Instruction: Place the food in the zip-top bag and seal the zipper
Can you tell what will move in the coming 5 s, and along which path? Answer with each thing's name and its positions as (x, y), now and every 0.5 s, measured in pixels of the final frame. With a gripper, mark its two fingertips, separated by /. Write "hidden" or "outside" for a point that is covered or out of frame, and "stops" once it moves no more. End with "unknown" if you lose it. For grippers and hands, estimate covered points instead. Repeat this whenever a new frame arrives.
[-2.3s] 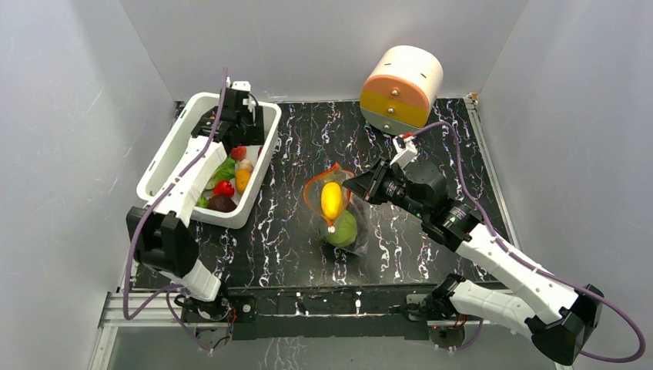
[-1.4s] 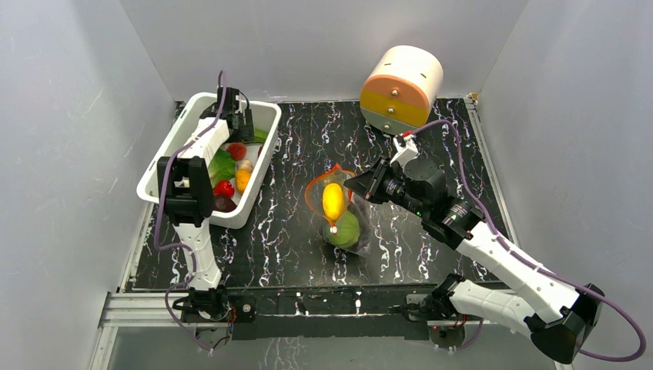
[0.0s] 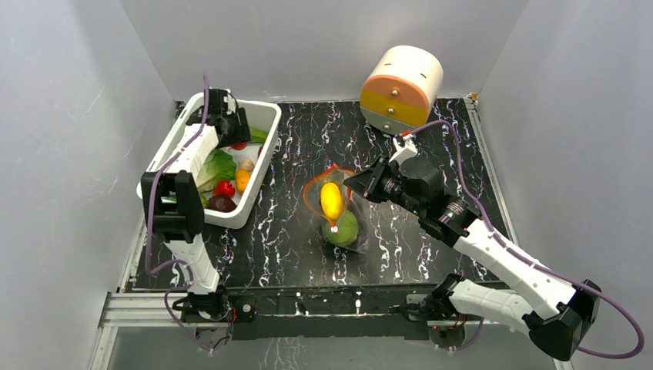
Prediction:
orange-pink peach: (239, 142) (250, 127) (275, 138) (311, 172) (331, 189) (336, 190) (327, 191) (325, 194) (334, 203) (341, 206) (348, 204)
yellow mango: (331, 200) (330, 199) (330, 199) (330, 199) (333, 200) (336, 202) (324, 202) (318, 204) (321, 211) (321, 210) (326, 207)
robot's left gripper: (233, 143)/(249, 140) (242, 128)/(257, 124) (279, 142)/(291, 142) (312, 184)/(318, 185) (336, 199)/(344, 201) (336, 197)/(349, 199) (332, 194)/(342, 195) (326, 202)/(338, 203) (328, 198)/(345, 198) (323, 184)/(339, 186) (301, 183)/(317, 190)
robot's right gripper: (346, 181)/(346, 181) (343, 180)/(343, 180) (343, 179)/(343, 179) (344, 177)/(344, 177) (340, 181)/(340, 181) (340, 181)/(340, 181) (335, 178)/(335, 178) (333, 198)/(333, 198) (342, 195)/(342, 195) (344, 194)/(344, 194) (348, 186)/(348, 186)

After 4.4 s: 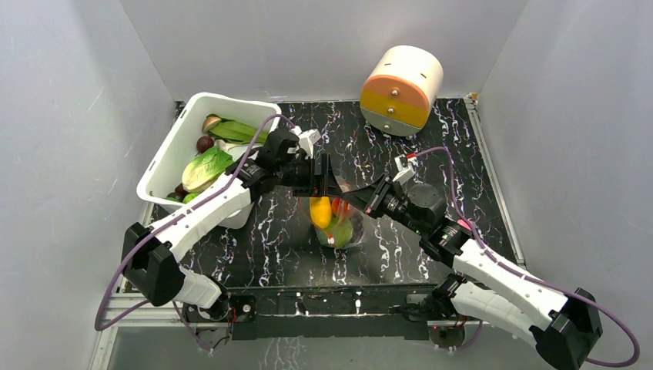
orange-pink peach: (340, 206) (346, 205) (357, 203) stops
yellow mango: (320, 211) (324, 208) (332, 207) (331, 207) (333, 207) (337, 209) (335, 207) (333, 206) stops
round green cabbage: (337, 230) (341, 230) (347, 232) (344, 234) (346, 232) (351, 235) (349, 234) stops
robot's left gripper: (325, 195)/(343, 195) (308, 178)/(324, 183) (311, 187)/(325, 194) (302, 178)/(318, 185) (257, 127)/(270, 132) (218, 114)/(228, 119) (213, 125)/(222, 131) (212, 119)/(220, 126) (211, 119)/(219, 126) (207, 112)/(216, 119) (212, 122)/(214, 123)
robot's right gripper: (342, 195)/(342, 195) (346, 190)/(346, 190) (347, 185)/(347, 185) (346, 187)/(346, 187) (352, 186)/(352, 186) (353, 189)/(353, 189) (349, 185)/(349, 185) (347, 183)/(347, 183) (345, 182)/(345, 182) stops

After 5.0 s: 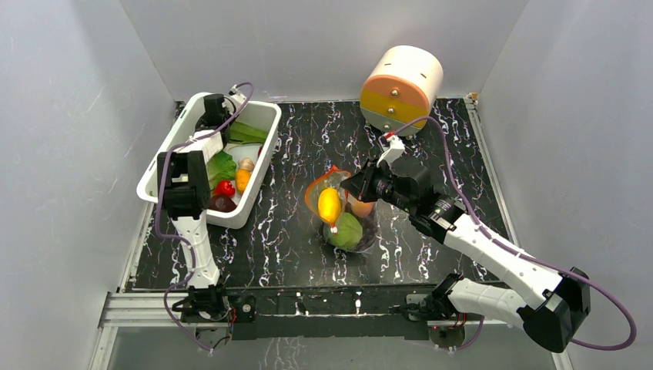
beige mushroom: hidden hidden hidden (237, 123) (260, 129) (295, 162) (319, 190) (327, 197) (336, 204) (344, 211) (347, 211)
robot's left gripper: (209, 117)/(216, 122) (213, 122)/(213, 123) (212, 116)/(212, 116) (219, 117)/(219, 117) (252, 127)/(253, 127) (295, 166)/(295, 166) (311, 187)/(311, 187) (320, 196)/(321, 196) (323, 197)/(327, 197) (315, 186)/(325, 188) (278, 138)/(294, 142)

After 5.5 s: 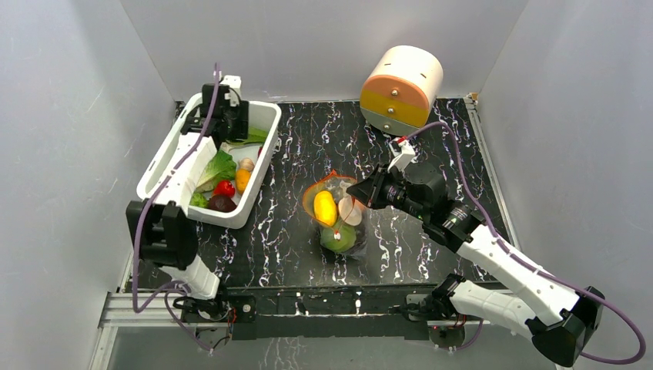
robot's left gripper: (228, 128)/(243, 129) (204, 131)/(222, 130) (197, 145)/(215, 143) (200, 139)/(216, 137) (195, 142)/(213, 140) (196, 144)/(208, 142) (202, 141)/(207, 140) (192, 144)/(208, 141) (197, 149)/(214, 146) (200, 138)/(203, 137) (190, 125)/(201, 123)

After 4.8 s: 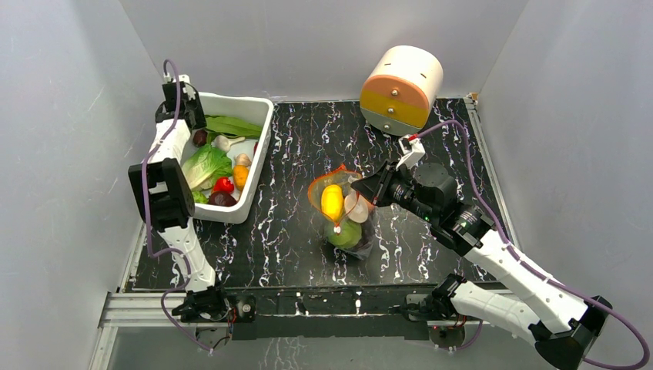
dark purple plum: (200, 138) hidden hidden hidden hidden (204, 145) (223, 157) (221, 166) (227, 166) (235, 162) (242, 158)
robot's left gripper: (190, 123)/(200, 121) (192, 139)/(209, 137) (197, 138)/(209, 137) (193, 131)/(206, 129) (190, 132)/(203, 128) (201, 142)/(213, 140) (222, 159)/(235, 158) (216, 166)/(235, 164) (214, 165)/(232, 162) (224, 154)/(242, 152) (234, 157)/(251, 155)

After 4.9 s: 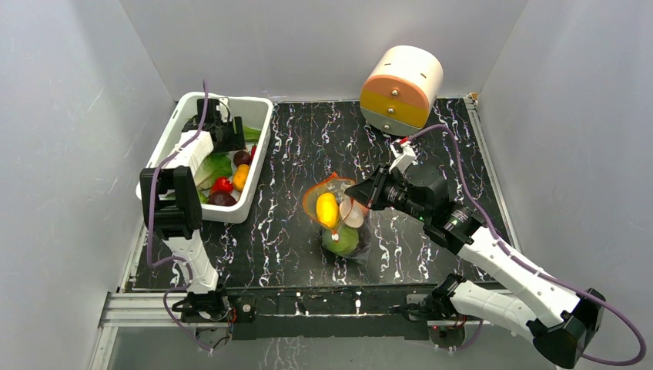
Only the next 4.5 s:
dark purple plum: (242, 158) (242, 158) (240, 155) (242, 145) (249, 136) (287, 152) (320, 176) (328, 187) stops
robot's left gripper: (228, 149)/(245, 147) (237, 162)/(253, 160) (237, 160)/(250, 158) (231, 145)/(245, 143) (250, 138)/(263, 138) (288, 160)/(295, 159) (314, 176)/(320, 178) (328, 192)/(335, 194) (324, 190)/(335, 194) (319, 185)/(331, 193)

